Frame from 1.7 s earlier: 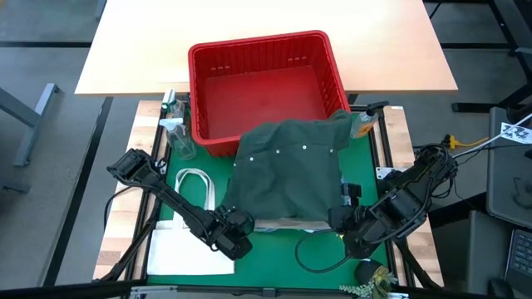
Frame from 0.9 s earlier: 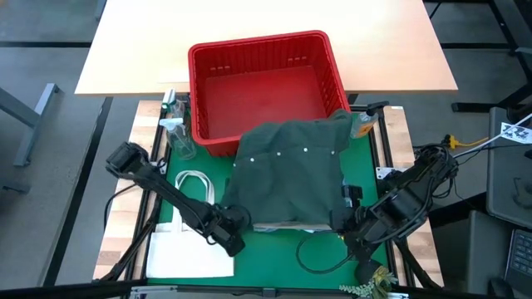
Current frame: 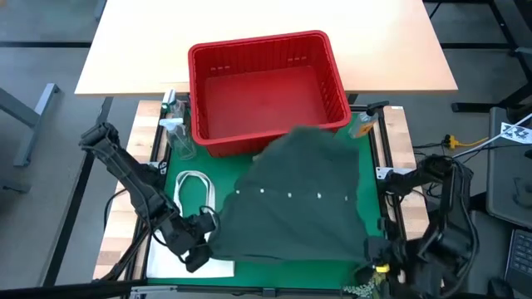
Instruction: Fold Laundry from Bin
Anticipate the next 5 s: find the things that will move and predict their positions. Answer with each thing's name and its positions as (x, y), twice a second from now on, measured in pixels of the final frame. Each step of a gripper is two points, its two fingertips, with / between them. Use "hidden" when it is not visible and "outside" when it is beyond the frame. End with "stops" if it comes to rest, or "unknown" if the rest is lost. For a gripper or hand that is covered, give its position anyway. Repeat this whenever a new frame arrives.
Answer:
dark green buttoned shirt: (295, 203) (295, 210) (293, 203) (294, 195) (296, 190) stops
robot's left gripper: (211, 254)/(211, 254) (216, 264)/(216, 264) (225, 241)/(225, 242) (227, 209)/(227, 209) (221, 206)/(221, 206) (220, 205)/(222, 206) (219, 203)/(224, 208) (234, 207)/(238, 212) (249, 206)/(251, 212) (252, 193)/(256, 204) (254, 198)/(254, 199)
robot's right gripper: (365, 261)/(365, 260) (367, 275)/(367, 275) (354, 255)/(354, 255) (358, 202)/(358, 202) (353, 188)/(354, 188) (350, 182)/(350, 181) (349, 185)/(352, 176) (341, 199)/(342, 189) (331, 204)/(332, 194) stops

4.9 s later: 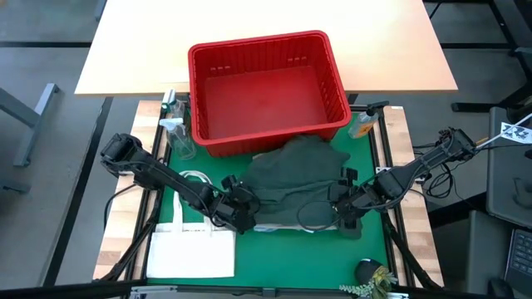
robot's left gripper: (254, 199)/(255, 199) (252, 180)/(252, 180) (250, 168)/(252, 171) (248, 174)/(253, 181) (248, 183)/(252, 191) (248, 183)/(252, 191) (249, 191)/(252, 199) (239, 222)/(241, 230) (230, 219)/(233, 226) (212, 212)/(215, 219) (198, 209)/(201, 215)
robot's right gripper: (331, 204)/(332, 194) (334, 211)/(334, 201) (332, 213)/(332, 203) (344, 237)/(344, 226) (349, 249)/(349, 239) (354, 240)/(357, 231) (350, 237)/(352, 228) (353, 236)/(355, 227) (354, 237)/(356, 228) (361, 240)/(364, 231) (366, 240)/(369, 231)

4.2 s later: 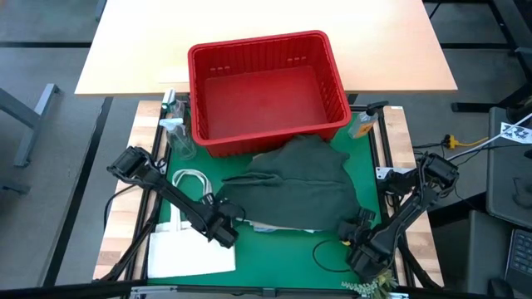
robot's left gripper: (221, 214)/(225, 221) (206, 211)/(210, 218) (193, 206)/(196, 212) (195, 210)/(196, 212) (203, 213)/(204, 216) (215, 204)/(218, 211) (215, 176)/(220, 183) (230, 162)/(237, 167) (249, 159)/(255, 163) (253, 159)/(259, 162) (257, 165)/(263, 169)
robot's right gripper: (356, 238)/(358, 229) (362, 240)/(365, 231) (367, 239)/(370, 230) (367, 240)/(370, 231) (369, 243)/(371, 233) (364, 246)/(366, 235) (352, 230)/(352, 219) (332, 193)/(332, 182) stops

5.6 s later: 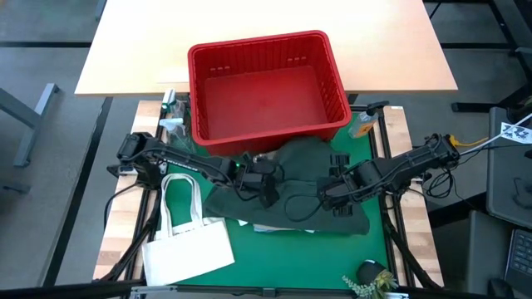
dark green buttoned shirt: (294, 192) (294, 196) (293, 197) (293, 197) (293, 197) (293, 196) (293, 196) (293, 196) (293, 196) (291, 199) (288, 202)
robot's left gripper: (271, 176)/(271, 176) (268, 200)/(269, 200) (265, 218)/(265, 218) (270, 211)/(272, 219) (277, 199)/(280, 207) (282, 164)/(287, 171) (281, 153)/(287, 158) (283, 160)/(288, 165) (296, 170)/(296, 170) (313, 196)/(313, 196) (311, 219)/(311, 219)
robot's right gripper: (330, 190)/(330, 179) (327, 191)/(327, 180) (315, 195)/(315, 184) (318, 195)/(318, 184) (328, 185)/(328, 174) (337, 180)/(337, 169) (340, 175)/(340, 165) (339, 175)/(340, 164) (339, 175)/(340, 164) (338, 175)/(339, 165) (327, 186)/(327, 175)

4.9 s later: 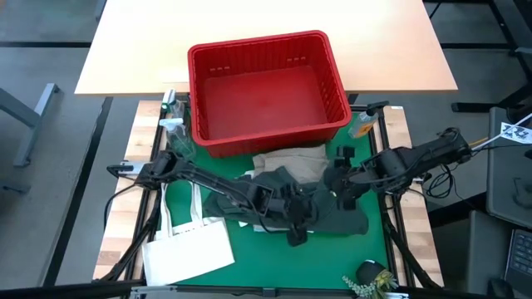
robot's left gripper: (311, 216)/(311, 216) (310, 225)/(310, 225) (307, 232)/(307, 232) (308, 231)/(308, 231) (308, 231)/(308, 231) (308, 230)/(308, 230) (308, 230)/(308, 230) (308, 230)/(308, 230) (310, 231)/(310, 231) (310, 233)/(310, 233) (309, 234)/(309, 235)
robot's right gripper: (328, 183)/(328, 172) (323, 191)/(321, 181) (334, 187)/(333, 177) (351, 189)/(352, 180) (351, 210)/(351, 200) (345, 211)/(345, 201) (343, 209)/(344, 199) (342, 207)/(342, 202) (349, 215)/(349, 215) (356, 229)/(356, 229) (356, 230)/(356, 229)

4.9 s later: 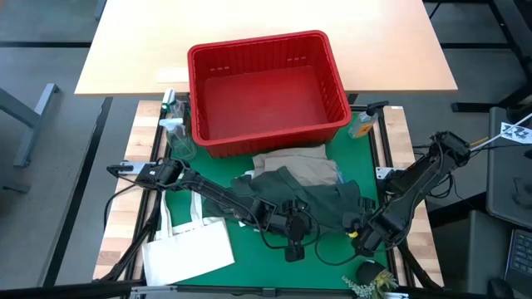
robot's left gripper: (309, 235)/(309, 235) (309, 232)/(309, 238) (312, 222)/(313, 225) (314, 201)/(315, 204) (298, 199)/(299, 201) (295, 198)/(296, 201) (296, 198)/(297, 201) (298, 197)/(299, 199) (292, 183)/(293, 186) (289, 163)/(291, 170) (283, 164)/(286, 170)
robot's right gripper: (355, 230)/(355, 229) (358, 234)/(358, 226) (359, 220)/(359, 211) (344, 186)/(346, 178) (351, 196)/(352, 188) (360, 198)/(362, 190) (363, 187)/(365, 179) (363, 192)/(365, 184) (349, 198)/(351, 190) stops

